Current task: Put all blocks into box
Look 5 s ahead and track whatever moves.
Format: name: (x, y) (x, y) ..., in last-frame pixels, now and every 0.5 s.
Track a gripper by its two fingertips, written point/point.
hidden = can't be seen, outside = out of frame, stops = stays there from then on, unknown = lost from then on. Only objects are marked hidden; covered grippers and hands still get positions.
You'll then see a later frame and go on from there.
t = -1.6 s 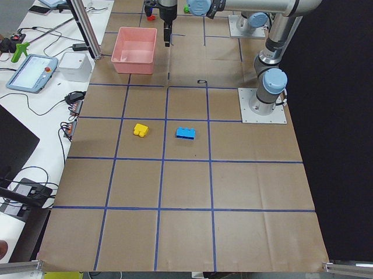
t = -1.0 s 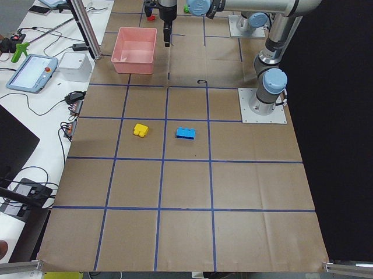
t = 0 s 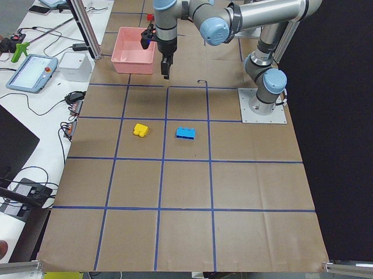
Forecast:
blue block: (185, 133) (185, 133) (185, 133) (185, 133) (185, 133) (185, 133) (184, 132) (183, 132) (182, 130) (162, 108) (143, 81)
robot's left gripper: (167, 79)/(171, 65) (177, 109)/(182, 93) (177, 121)/(179, 105) (178, 130)/(179, 115) (180, 135)/(181, 120) (180, 139)/(182, 125) (181, 139)/(183, 126) (183, 136)/(185, 127) (177, 134)/(179, 125) (161, 114)/(163, 104) (137, 88)/(138, 78)
robot's right gripper: (175, 3)/outside (174, 0)/outside outside outside outside (186, 3)/outside (189, 6)/outside (190, 10)/(189, 4) stops

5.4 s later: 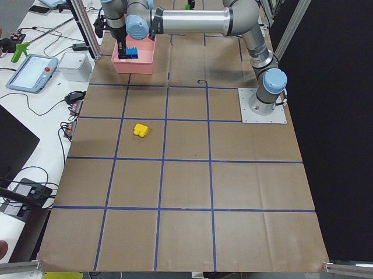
blue block: (128, 53) (130, 47) (131, 53) (132, 62) (131, 62) (131, 62) hidden hidden (131, 62) stops
green block: (189, 8) hidden hidden hidden hidden (155, 5) (146, 17) (136, 34) (137, 48) (135, 49) (135, 50)
robot's left gripper: (126, 59)/(125, 50) (127, 45)/(126, 38) (131, 51)/(130, 45) (129, 46)/(128, 35) (124, 53)/(124, 41) (121, 79)/(125, 65) (119, 109)/(128, 94) (120, 123)/(130, 110) (130, 135)/(139, 122) (137, 136)/(145, 124) (137, 136)/(143, 126)
robot's right gripper: (192, 12)/(190, 7) outside outside outside outside (159, 7)/(159, 2) (145, 29)/(144, 24) (139, 37)/(137, 31) (139, 38)/(135, 28) (137, 27)/(134, 18) (140, 3)/outside

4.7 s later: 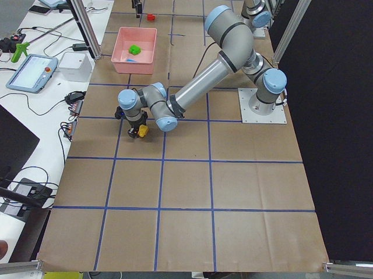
yellow block: (140, 130) (136, 124) (132, 112) (132, 83) (132, 53) (133, 50) (135, 52) (137, 53) (139, 54) stops
robot's left gripper: (137, 136)/(145, 124) (135, 135)/(141, 126) (127, 119)/(133, 110) (125, 96)/(128, 86) (129, 60)/(129, 52) (134, 49)/(133, 42) (135, 57)/(134, 49) (132, 50)/(131, 39) (137, 47)/(136, 35) (154, 47)/(154, 35) (160, 47)/(161, 35)
robot's right gripper: (138, 18)/(134, 9) outside outside (152, 7)/(150, 2) (151, 13)/(150, 8) (153, 18)/(152, 13) (151, 18)/(151, 13) (151, 20)/(150, 15) (151, 20)/(151, 17) (147, 11)/(147, 8) (135, 8)/(134, 4)

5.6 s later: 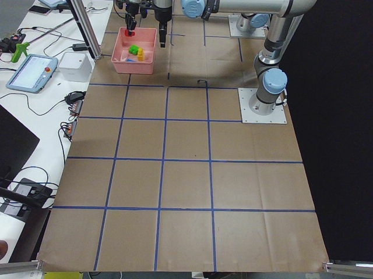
red block: (129, 33) (134, 38) (126, 54) (124, 56) stops
robot's right gripper: (130, 36)/(129, 34) (135, 42)/(132, 38) (136, 41)/(132, 37) (143, 28)/(140, 23) outside outside outside outside stops

